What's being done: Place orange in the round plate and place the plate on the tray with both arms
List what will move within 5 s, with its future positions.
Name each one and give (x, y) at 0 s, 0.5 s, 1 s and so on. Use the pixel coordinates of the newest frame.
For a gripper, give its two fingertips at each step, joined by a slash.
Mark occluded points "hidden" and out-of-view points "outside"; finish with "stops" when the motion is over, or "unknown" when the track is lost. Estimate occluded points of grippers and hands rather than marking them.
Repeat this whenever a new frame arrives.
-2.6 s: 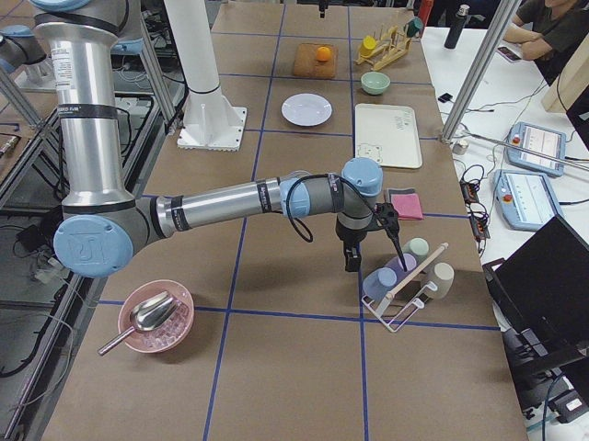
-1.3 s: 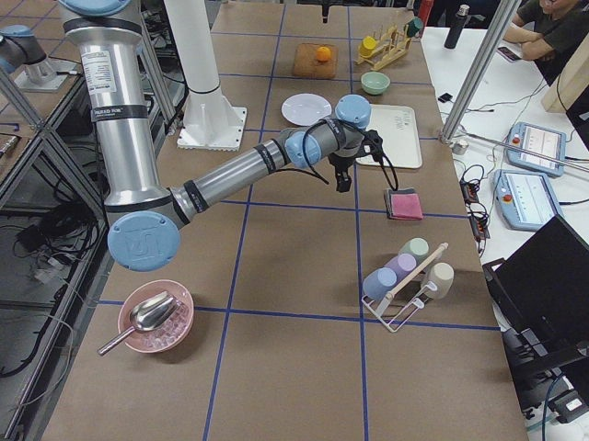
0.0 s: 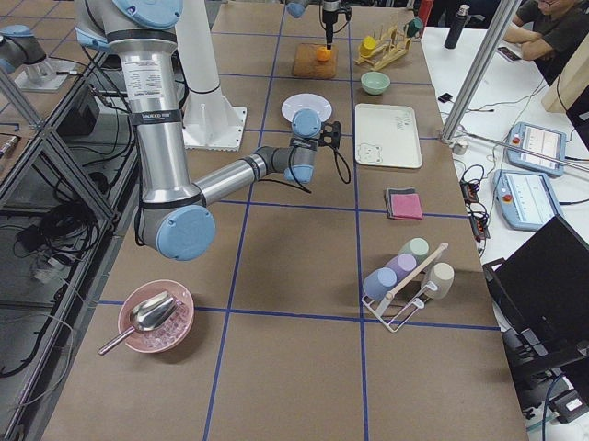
orange: (323, 54) (323, 54) (323, 54) (323, 54) (323, 56) (326, 62) (323, 72) (314, 85) (311, 93) (310, 99) (309, 106)
robot's left gripper: (328, 40)/(328, 49) (328, 44)/(328, 53) (326, 48)/(327, 57) (324, 51)/(325, 60) (323, 53)/(324, 61) (326, 58)/(328, 64) (323, 71)/(326, 78) (312, 85)/(315, 93) (308, 93)/(311, 101) (309, 89)/(313, 99) (315, 73)/(318, 82)
robot's right gripper: (312, 131)/(311, 155) (310, 131)/(309, 154) (308, 130)/(307, 153) (308, 128)/(308, 151) (308, 119)/(308, 142) (306, 112)/(307, 134) (307, 104)/(307, 125) (308, 106)/(308, 127) (307, 110)/(307, 130) stops

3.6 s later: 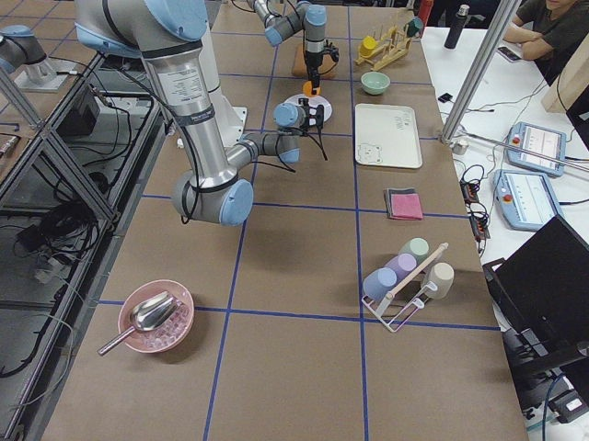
orange: (311, 88) (310, 95) (310, 101) (309, 107) (311, 101) (313, 94) (318, 88) (341, 85) (360, 98) (378, 111) (389, 121)
white round plate: (306, 109) (306, 109) (306, 109) (307, 109) (308, 103) (310, 97) (315, 91) (338, 87) (356, 101) (374, 114) (384, 124)
robot's left gripper: (310, 88)/(313, 96) (308, 92)/(312, 101) (310, 86)/(314, 95) (318, 69)/(320, 77) (324, 55)/(327, 63) (329, 48)/(331, 56) (332, 42)/(333, 49) (338, 32)/(337, 40) stops
robot's right gripper: (308, 108)/(308, 128) (307, 110)/(306, 129) (306, 109)/(305, 129) (304, 110)/(302, 128) (304, 109)/(303, 121) (305, 104)/(305, 104) (310, 93)/(310, 94) (335, 94)/(334, 95) (361, 100)/(360, 101) (370, 113)/(369, 114) (367, 123)/(367, 124)

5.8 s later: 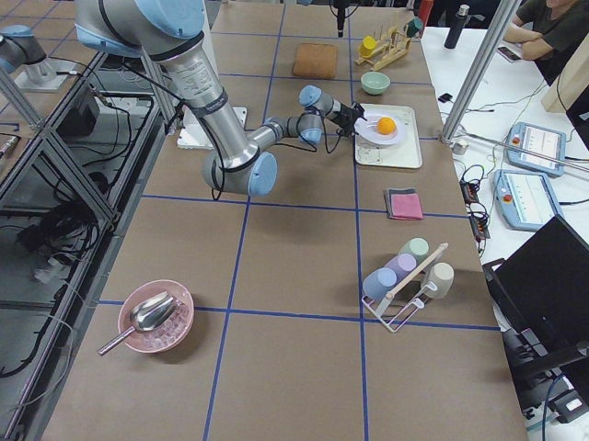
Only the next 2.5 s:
robot's left gripper: (341, 29)/(340, 37) (342, 27)/(340, 36) (343, 19)/(338, 28) (340, 6)/(334, 15) (333, 2)/(328, 11) (331, 1)/(327, 10)
robot's right gripper: (365, 121)/(358, 132) (354, 121)/(349, 139) (365, 135)/(365, 155) (375, 171)/(379, 193) (367, 223)/(375, 249) (338, 248)/(346, 277)

